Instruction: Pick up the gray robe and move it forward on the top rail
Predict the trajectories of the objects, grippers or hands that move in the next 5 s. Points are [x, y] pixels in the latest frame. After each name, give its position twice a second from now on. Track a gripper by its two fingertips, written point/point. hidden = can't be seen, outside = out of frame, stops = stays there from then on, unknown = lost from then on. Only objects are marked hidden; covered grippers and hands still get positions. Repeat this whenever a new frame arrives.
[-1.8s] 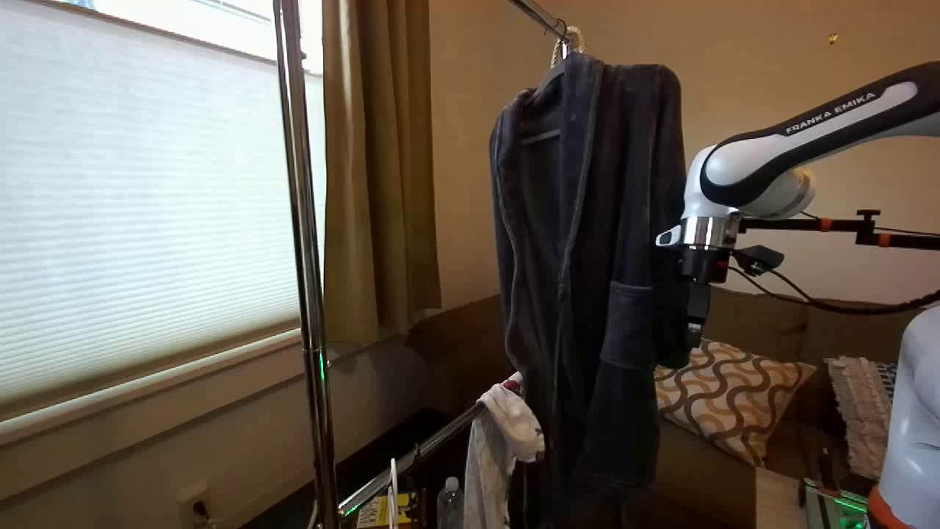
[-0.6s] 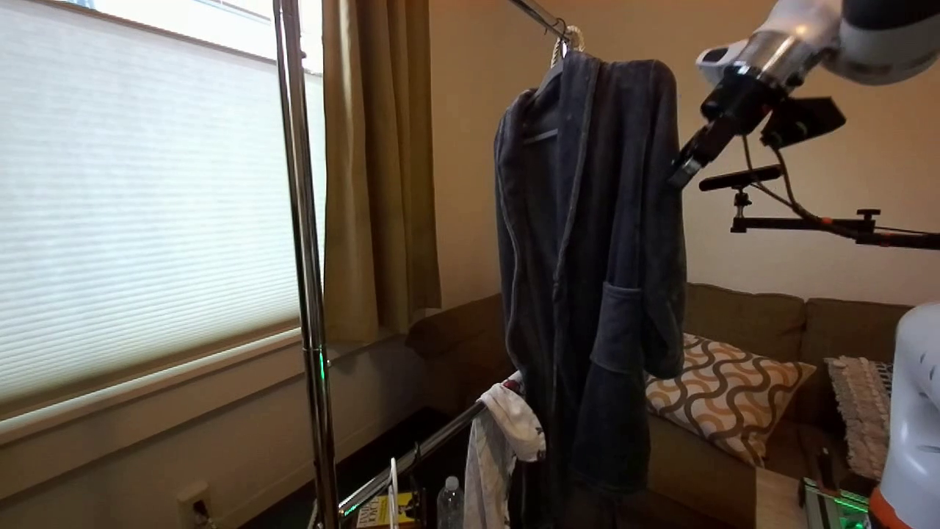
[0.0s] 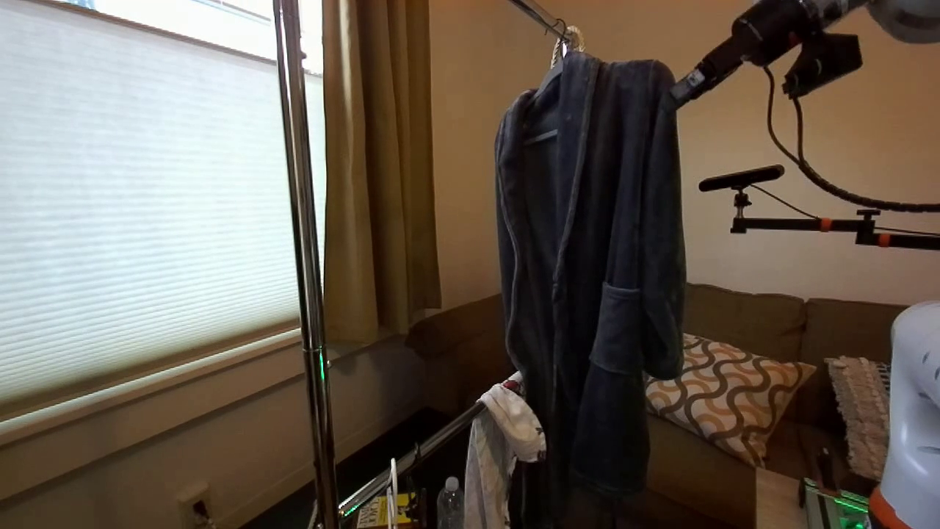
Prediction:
gripper: [662, 114]/[667, 103] outside outside [693, 25]/[674, 12] [693, 58]/[674, 48] [683, 58]/[665, 48] [653, 53]/[632, 43] [643, 47]/[616, 36] [631, 64]/[604, 57] [618, 79]/[607, 77] [613, 73]/[610, 72]

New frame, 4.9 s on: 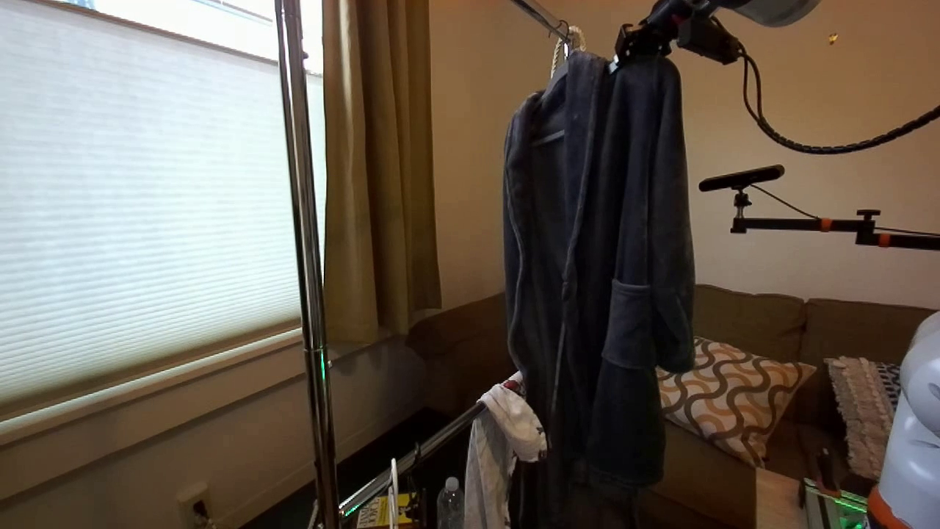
gray robe: [595, 270] [606, 259] [610, 261] [613, 263] [615, 264] [615, 261] [615, 259] [596, 294] [563, 309] [528, 296] [507, 287]
gray clothes hanger: [577, 96] [587, 82] [591, 74] [596, 68] [599, 60] [599, 43] [599, 26] [582, 44] [548, 56] [501, 41] [478, 29]
gripper: [613, 74]/[610, 73] [618, 49]/[616, 47] [642, 23]/[641, 21] [642, 27]/[641, 25] [640, 32]/[639, 30] [628, 19]/[627, 17] outside outside [603, 21]/[604, 19] outside outside

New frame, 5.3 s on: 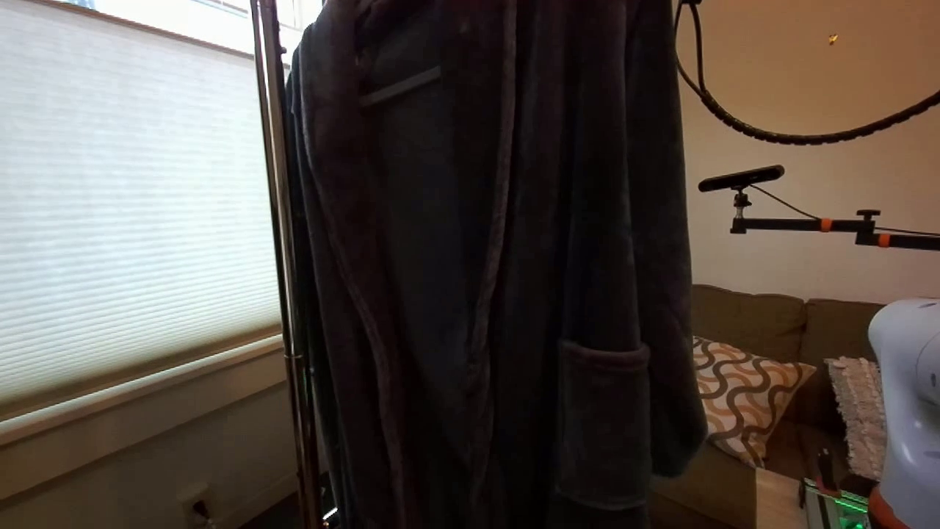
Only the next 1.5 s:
gray robe: [489, 276] [464, 253] [470, 259] [485, 272]
gray clothes hanger: [455, 9] [430, 3] [430, 8] [438, 15]

